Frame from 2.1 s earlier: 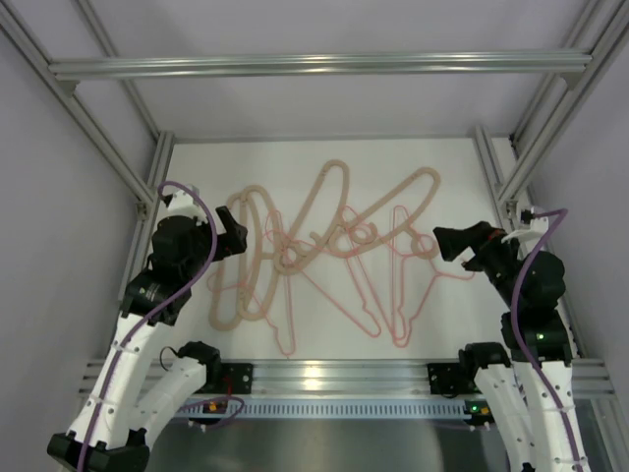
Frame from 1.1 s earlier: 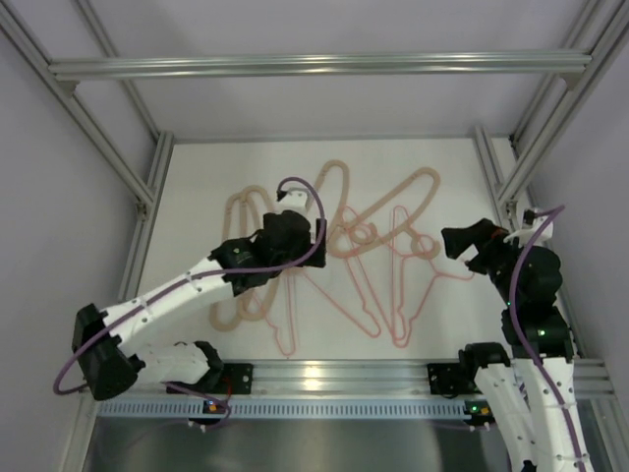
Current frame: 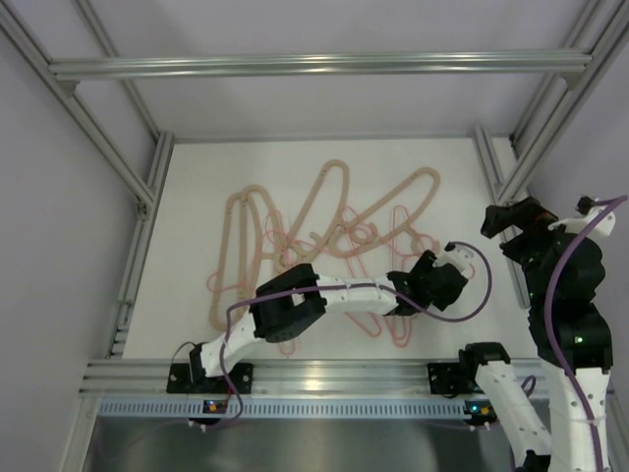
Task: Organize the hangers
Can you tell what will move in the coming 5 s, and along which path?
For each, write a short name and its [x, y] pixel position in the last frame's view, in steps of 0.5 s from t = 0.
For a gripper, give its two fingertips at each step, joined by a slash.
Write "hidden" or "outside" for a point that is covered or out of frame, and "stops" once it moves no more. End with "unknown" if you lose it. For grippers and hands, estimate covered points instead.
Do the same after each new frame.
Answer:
pink wire hanger: [414, 275] [414, 275] [415, 275] [415, 273] [401, 266] [387, 259] [322, 220] [274, 202] [237, 173] [215, 154] [206, 139]
robot's left gripper: [424, 275]/[445, 291] [424, 276]/[438, 286] [429, 278]/[437, 283] [433, 281]/[433, 281] [428, 281]/[428, 281] [407, 264]/[407, 264] [330, 210]/[330, 210] [280, 184]/[280, 184] [242, 155]/[242, 155] [215, 135]/[215, 135] [204, 117]/[204, 117]
robot's right gripper: [491, 206]/[526, 228] [491, 209]/[526, 231] [491, 212]/[527, 233] [493, 213]/[529, 234] [506, 206]/[544, 228] [510, 198]/[549, 221] [499, 183]/[539, 205] [486, 171]/[525, 191] [486, 168]/[524, 187] [482, 168]/[521, 186] [481, 167]/[519, 186]

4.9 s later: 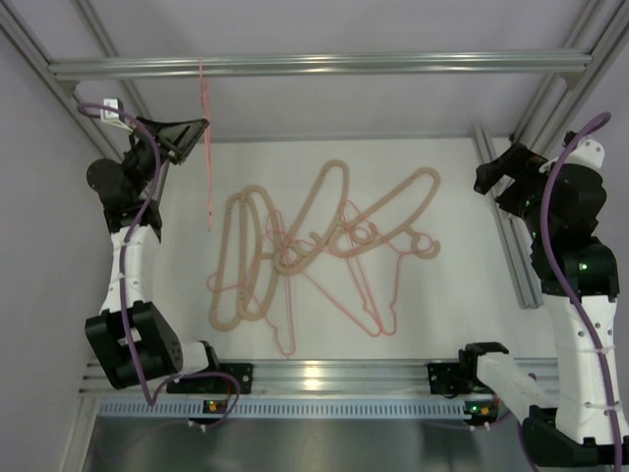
pink wire hanger: [206, 140] [204, 134] [204, 133] [203, 132] [204, 131] [205, 130] [206, 129] [206, 129] [206, 126] [202, 115] [199, 116]
robot's left gripper: [205, 120]/[205, 120] [202, 115]/[202, 115] [202, 114]/[202, 114] [202, 115]/[202, 115] [201, 116]/[201, 116] [202, 113]/[202, 113] [203, 112]/[203, 112] [203, 113]/[203, 113] [203, 109]/[203, 109] [189, 90]/[189, 90] [195, 108]/[195, 108]

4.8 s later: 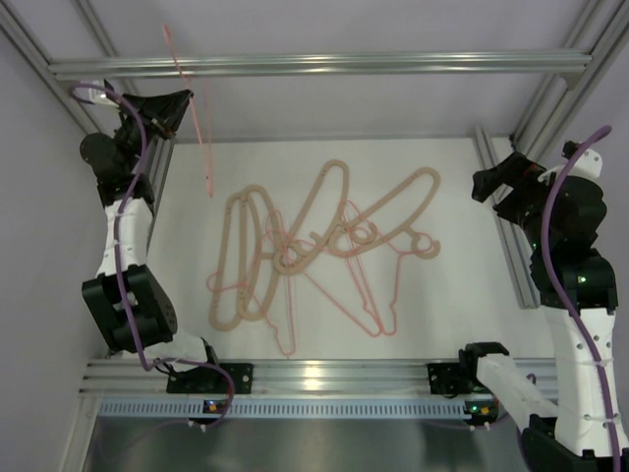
pink wire hanger: [198, 110] [200, 123] [202, 131] stops
pink wire hanger: [382, 262] [382, 262] [382, 262] [382, 262] [382, 262] [382, 262] [382, 262] [382, 262] [380, 259] [351, 225] [281, 167]
robot's left gripper: [189, 91]/[189, 91] [198, 113]/[198, 113] [200, 126]/[198, 117] [162, 118]/[172, 106] [335, 165]/[356, 169] [373, 246]/[389, 251] [389, 263]/[404, 269] [392, 265]/[402, 269] [397, 268]/[397, 268] [386, 232]/[386, 232] [292, 159]/[292, 159]

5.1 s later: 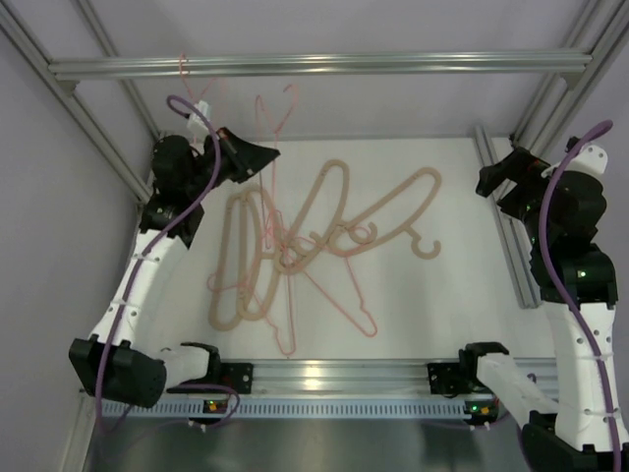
pink wire hanger: [269, 160] [252, 150] [236, 137] [225, 129] [223, 131] [222, 132] [224, 135] [220, 136] [222, 129] [224, 127] [221, 131]
robot's left gripper: [279, 152]/[279, 152] [253, 139]/[253, 139] [236, 127]/[236, 127] [223, 114]/[223, 114] [219, 118]/[219, 118] [220, 123]/[219, 122] [222, 132]/[220, 126] [216, 139]/[218, 133] [202, 154]/[212, 146] [261, 160]/[280, 162] [340, 238]/[360, 242]
robot's right gripper: [484, 169]/[523, 188] [483, 169]/[522, 188] [483, 169]/[522, 187] [480, 169]/[519, 187] [480, 169]/[519, 187] [480, 169]/[519, 187] [479, 171]/[518, 189] [477, 173]/[516, 191] [474, 176]/[512, 193] stops

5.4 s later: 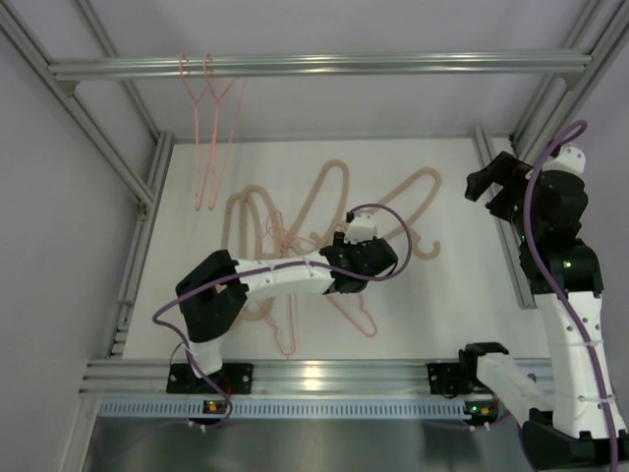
pink wire hanger: [333, 274] [333, 273] [332, 267] [328, 248] [295, 191] [264, 158] [238, 131] [236, 133] stops
robot's left gripper: [341, 257]/[359, 259] [337, 263]/[353, 265] [347, 264]/[347, 264] [351, 249]/[351, 249] [304, 177]/[304, 177] [243, 120]/[243, 120] [237, 107]/[237, 107] [238, 114]/[238, 114] [236, 114]/[236, 114] stops

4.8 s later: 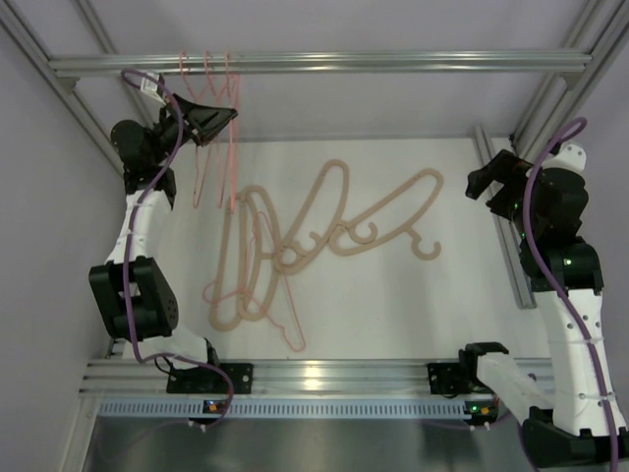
pink wire hanger: [233, 131] [230, 132] [231, 130] [231, 128] [235, 124] [241, 119] [245, 121] [245, 129] [238, 133] [234, 132] [234, 129]
robot's left gripper: [234, 110]/[234, 110] [230, 112]/[230, 112] [229, 112]/[229, 112] [228, 109]/[228, 109] [233, 106]/[233, 106] [235, 94]/[235, 94] [243, 105]/[243, 105] [237, 115]/[237, 114] [234, 132]/[235, 122] [218, 142]/[226, 131] [181, 161]/[194, 150]
robot's right gripper: [472, 174]/[510, 190] [472, 174]/[510, 190] [473, 174]/[512, 190] [474, 174]/[512, 190] [474, 174]/[512, 190] [476, 173]/[514, 189] [476, 173]/[515, 189] [477, 173]/[516, 189] [472, 175]/[511, 190] [390, 196]/[426, 198] [281, 273]/[309, 256]

